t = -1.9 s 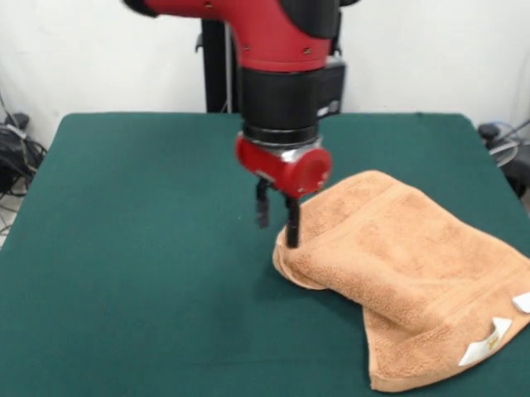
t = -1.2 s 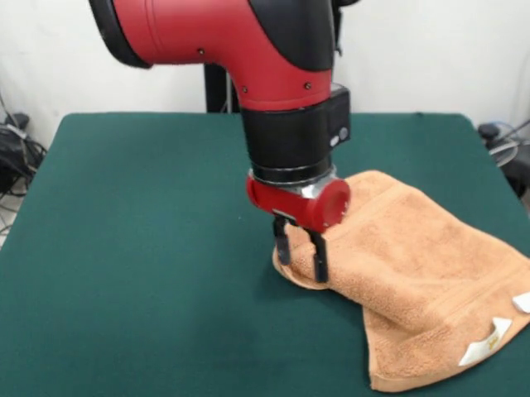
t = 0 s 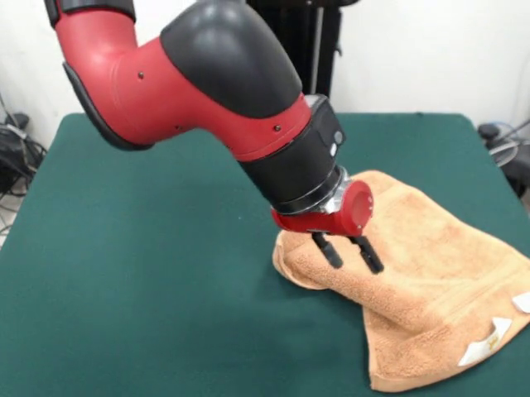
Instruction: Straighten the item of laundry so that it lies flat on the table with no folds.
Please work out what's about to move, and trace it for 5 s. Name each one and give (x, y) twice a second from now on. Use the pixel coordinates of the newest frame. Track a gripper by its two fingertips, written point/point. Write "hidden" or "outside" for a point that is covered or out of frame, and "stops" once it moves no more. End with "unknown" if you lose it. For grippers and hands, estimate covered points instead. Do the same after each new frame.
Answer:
red gripper with black fingers: (338, 265)/(378, 270) (369, 241)/(414, 244) (383, 193)/(432, 193) (373, 174)/(423, 175) (341, 184)/(388, 189) (344, 225)/(391, 234) (354, 265)/(400, 275) (354, 282)/(397, 293) (355, 286)/(397, 297) (355, 285)/(396, 298) (356, 286)/(394, 300)

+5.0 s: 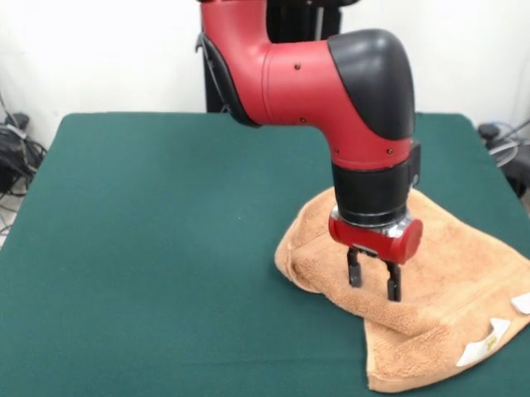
peach towel: (406, 278) (407, 276) (414, 269) (412, 269) (407, 268) (395, 268) (373, 269) (324, 277) (310, 279) stops
red gripper with black fingers: (356, 286)/(394, 300) (360, 283)/(397, 297) (367, 258)/(402, 273) (325, 213)/(356, 230) (259, 203)/(286, 221) (228, 230)/(259, 245) (189, 246)/(222, 264) (76, 278)/(112, 302) (0, 288)/(0, 314) outside (0, 267)/(46, 289)

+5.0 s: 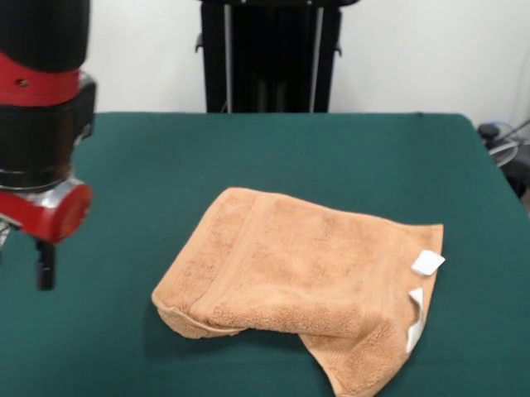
peach towel: (310, 279) (310, 279) (310, 279) (310, 279) (310, 279) (309, 279) (308, 281) (308, 281) (309, 280) (312, 280) (321, 275)
red gripper with black fingers: (0, 267)/(46, 289) (79, 257)/(137, 276) (166, 246)/(223, 262) (248, 244)/(301, 257) (283, 259)/(333, 273) (279, 287)/(324, 302) (272, 305)/(313, 321) (270, 311)/(308, 329) (271, 310)/(306, 329) (277, 309)/(310, 329) (302, 298)/(339, 317)

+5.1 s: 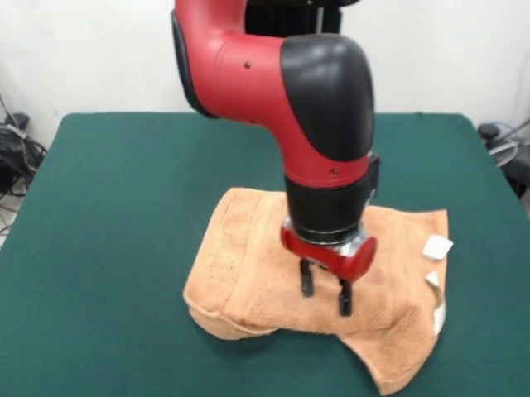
peach towel: (324, 274) (326, 270) (326, 270) (326, 270) (326, 270) (326, 270) (327, 269) (331, 269) (335, 272) stops
red gripper with black fingers: (308, 295)/(345, 314) (362, 232)/(402, 248) (392, 200)/(435, 219) (364, 262)/(407, 288) (340, 349)/(383, 383) (353, 382)/(398, 395) (374, 384)/(420, 395) (408, 371)/(456, 395) (444, 362)/(498, 391) (459, 358)/(518, 390) (444, 359)/(502, 393)

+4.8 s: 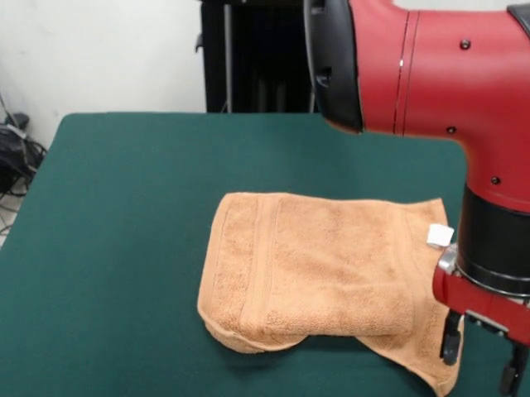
peach towel: (335, 275) (335, 275) (335, 275) (335, 275) (335, 277) (338, 286) (343, 302) (348, 318) stops
red gripper with black fingers: (449, 363)/(508, 395) (437, 354)/(494, 386) (419, 334)/(468, 366) (411, 341)/(455, 371) (412, 368)/(455, 395) (422, 386)/(466, 395) (431, 395)/(476, 395) (426, 395)/(473, 395) (399, 395)/(449, 395) (382, 347)/(438, 374) (396, 295)/(461, 326)

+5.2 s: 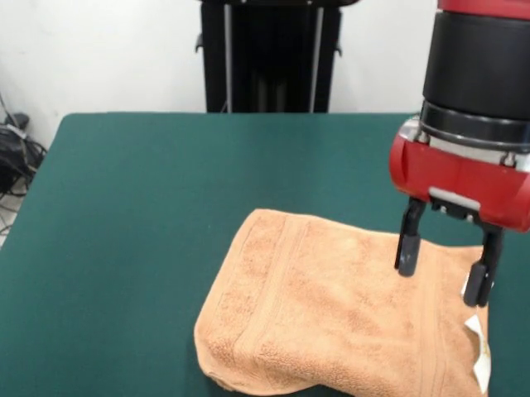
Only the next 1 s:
red gripper with black fingers: (405, 275)/(474, 304) (374, 262)/(431, 291) (332, 280)/(378, 309)

